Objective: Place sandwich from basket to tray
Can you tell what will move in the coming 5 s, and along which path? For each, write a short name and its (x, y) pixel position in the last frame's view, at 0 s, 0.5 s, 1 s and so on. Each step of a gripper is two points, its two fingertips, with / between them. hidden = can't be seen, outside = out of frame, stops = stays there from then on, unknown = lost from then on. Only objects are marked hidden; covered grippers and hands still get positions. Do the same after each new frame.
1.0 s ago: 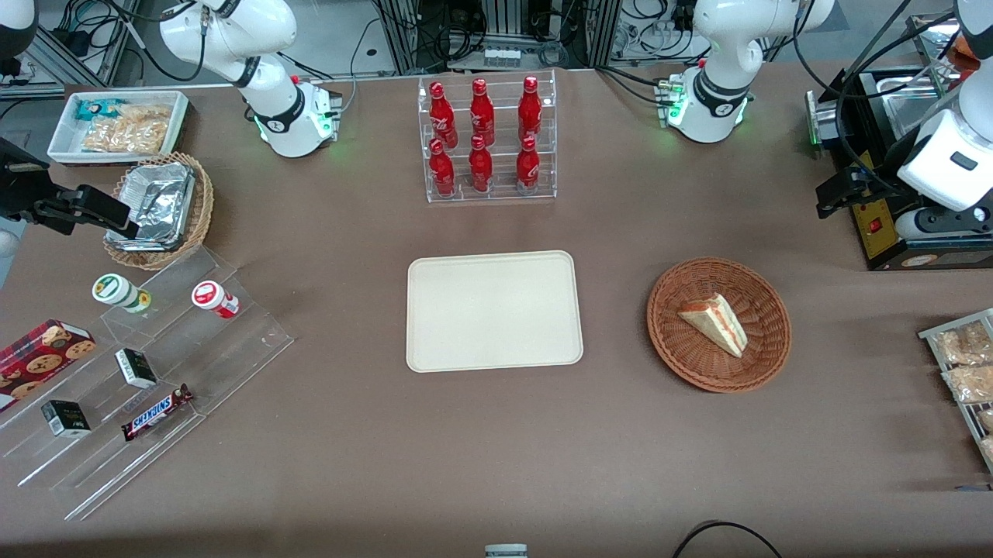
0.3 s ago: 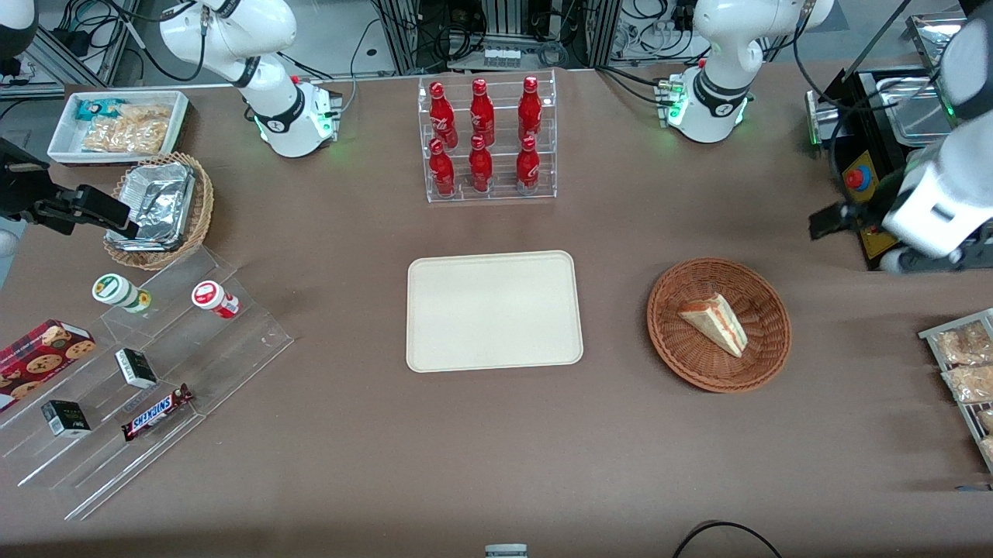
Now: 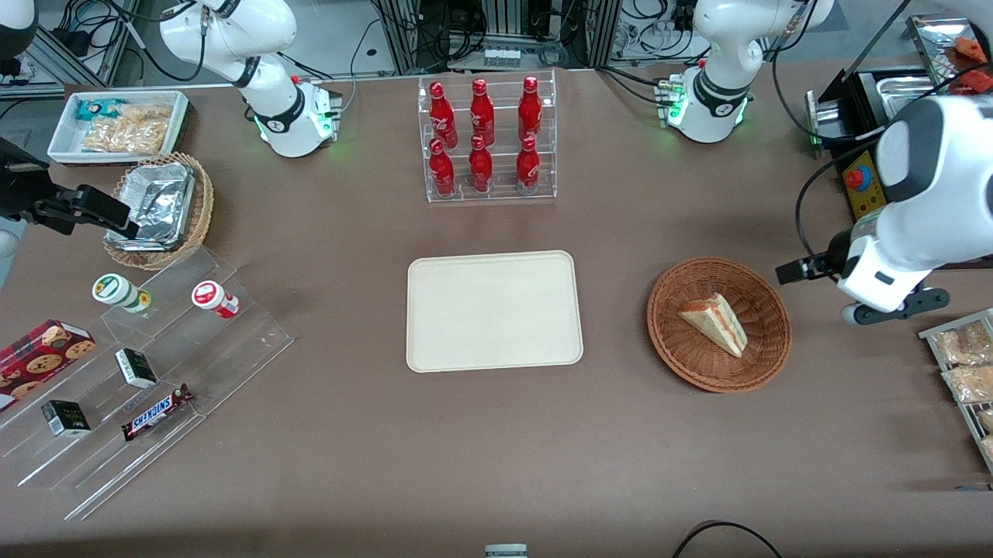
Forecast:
triangular sandwich: (715, 324) (715, 324) (715, 324) (715, 324) (715, 324) (715, 324) (717, 321) (690, 307) (599, 285) (530, 292) (506, 301)
gripper: (782, 277)/(833, 265) (763, 312)/(793, 279) (737, 315)/(760, 278) (712, 323)/(734, 289) (704, 321)/(725, 287) (701, 329)/(721, 297) (704, 322)/(714, 309) (702, 292)/(709, 285) (583, 261)/(590, 258) (522, 270)/(529, 268) (503, 283)/(509, 282)

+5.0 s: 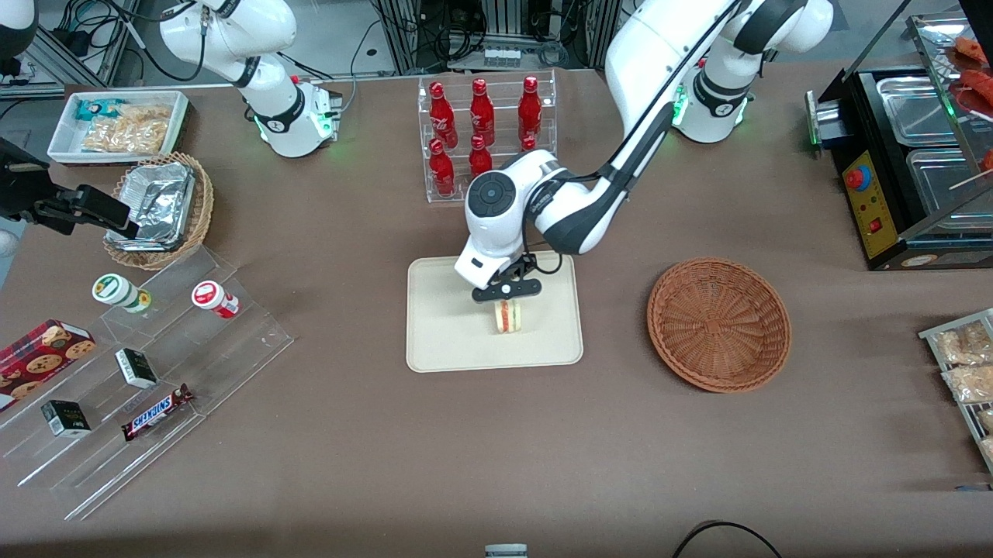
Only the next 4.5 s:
gripper: (503, 283)/(509, 282) (494, 280)/(500, 280) (483, 291)/(502, 289) (475, 290)/(518, 282) (570, 294)/(616, 270) (658, 310)/(705, 281) (764, 290)/(820, 270) (805, 212)/(869, 201) (816, 189)/(880, 180) (825, 196)/(888, 187)

